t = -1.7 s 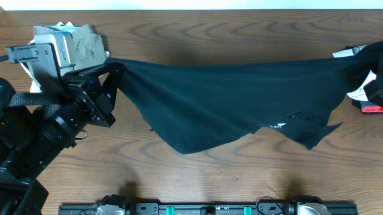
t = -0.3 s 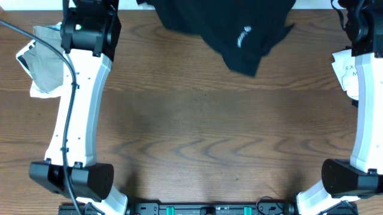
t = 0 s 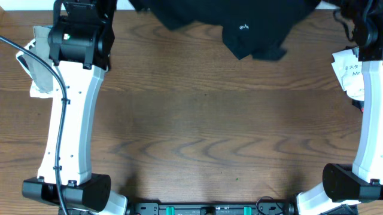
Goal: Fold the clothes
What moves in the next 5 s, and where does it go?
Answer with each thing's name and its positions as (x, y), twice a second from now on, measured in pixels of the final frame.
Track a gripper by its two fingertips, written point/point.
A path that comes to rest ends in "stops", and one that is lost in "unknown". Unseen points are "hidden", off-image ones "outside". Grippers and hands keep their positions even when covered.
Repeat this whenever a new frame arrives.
black shirt: (239, 17) (228, 64) (209, 82) (197, 93) (192, 100) stops
robot's left gripper: outside (118, 49)/(119, 49) (115, 81)/(116, 80) (109, 95)/(113, 94) (97, 94)/(107, 92) (105, 89)/(120, 86) (129, 102)/(143, 99) (152, 109)/(160, 108) (161, 114)/(162, 114) (163, 116)/(164, 116) (165, 121)/(165, 120)
robot's right gripper: outside (302, 46)/(302, 46) (257, 89)/(257, 89) (235, 117)/(235, 117) (219, 129)/(236, 127) (229, 119)/(255, 118) (245, 108)/(266, 110) (248, 106)/(248, 106) (247, 111)/(247, 111) (250, 112)/(250, 112) (255, 112)/(255, 112)

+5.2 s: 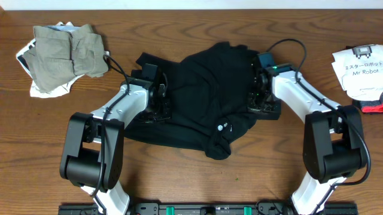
black shirt: (191, 101) (195, 101) (208, 100) (220, 104) stops
robot's left gripper: (163, 120)/(164, 120) (160, 119)/(160, 119) (157, 119)/(157, 119) (163, 130)/(164, 130) (170, 107)/(171, 107) (174, 87)/(175, 87) (161, 86)/(161, 86) (159, 88)/(160, 88) (166, 79)/(167, 79) (186, 94)/(187, 94) (174, 91)/(174, 91)
robot's right gripper: (260, 112)/(260, 112) (264, 113)/(264, 113) (290, 115)/(290, 115) (306, 110)/(306, 110) (317, 88)/(318, 88) (289, 82)/(290, 82) (283, 91)/(284, 91) (284, 91)/(285, 91) (283, 94)/(284, 95) (283, 96)/(284, 96) (286, 96)/(287, 96)

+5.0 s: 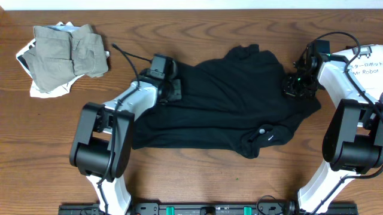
black shirt: (217, 104) (205, 102) (191, 99) (191, 99) (191, 99) (193, 98) (197, 96) (200, 97) stops
robot's left gripper: (174, 91)/(174, 91) (159, 85)/(159, 85) (145, 83)/(145, 83) (144, 83)/(145, 83) (144, 83)/(145, 83) (144, 83)/(145, 83) (140, 83)/(140, 83) (127, 83)/(128, 82) (115, 77)/(118, 76) (134, 104)/(157, 97) (127, 123)/(154, 113)
robot's right gripper: (286, 96)/(287, 96) (288, 92)/(289, 92) (291, 95)/(291, 95) (271, 74)/(271, 74) (262, 93)/(262, 93) (266, 93)/(266, 93) (285, 94)/(285, 94) (290, 95)/(290, 95) (297, 88)/(297, 88) (249, 106)/(257, 107) (234, 123)/(256, 118)

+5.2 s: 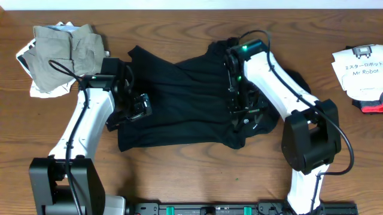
robot's left gripper: (123, 124)/(150, 114) (121, 122)/(149, 114) (116, 125)/(143, 116) (112, 126)/(139, 116) (112, 127)/(139, 116) (112, 128)/(139, 117) (118, 138)/(142, 127) (133, 159)/(145, 152) (128, 154)/(141, 144) (128, 160)/(139, 143) (136, 152)/(141, 142)
robot's right gripper: (238, 127)/(258, 124) (239, 138)/(259, 136) (231, 145)/(253, 144) (233, 147)/(249, 148) (231, 142)/(244, 144) (239, 143)/(239, 143) (253, 133)/(253, 133) stops

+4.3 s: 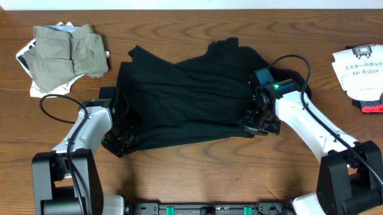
robot's left gripper: (125, 154)/(136, 140) (134, 156)/(143, 138) (137, 149)/(138, 149) (126, 164)/(127, 164) (121, 154)/(121, 154) (119, 132)/(120, 132) (119, 119)/(119, 118) (128, 115)/(128, 115) (123, 116)/(123, 115) (122, 112)/(122, 111) (122, 113)/(122, 112)
robot's right gripper: (254, 132)/(254, 132) (255, 132)/(255, 132) (255, 134)/(255, 134) (261, 137)/(261, 137) (264, 135)/(264, 135) (269, 130)/(269, 130) (270, 124)/(271, 124) (269, 119)/(270, 120) (267, 113)/(274, 116) (265, 114)/(271, 117) (258, 114)/(267, 118)

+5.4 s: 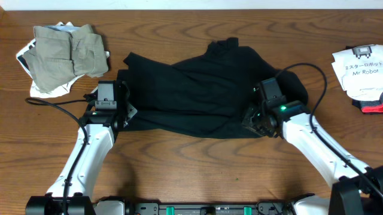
robot's left gripper: (122, 113)/(122, 112) (122, 114)/(122, 113) (122, 114)/(122, 114) (120, 109)/(121, 109) (121, 102)/(122, 102) (125, 106)/(125, 105) (111, 111)/(133, 97) (113, 117)/(137, 102) (136, 123)/(136, 123) (141, 120)/(141, 119) (144, 115)/(144, 114)
robot's right gripper: (244, 121)/(251, 125) (237, 120)/(243, 123) (241, 119)/(241, 119) (248, 108)/(248, 108) (249, 95)/(249, 95) (256, 91)/(257, 91) (264, 91)/(273, 96) (249, 91)/(255, 92) (225, 107)/(225, 107) stops

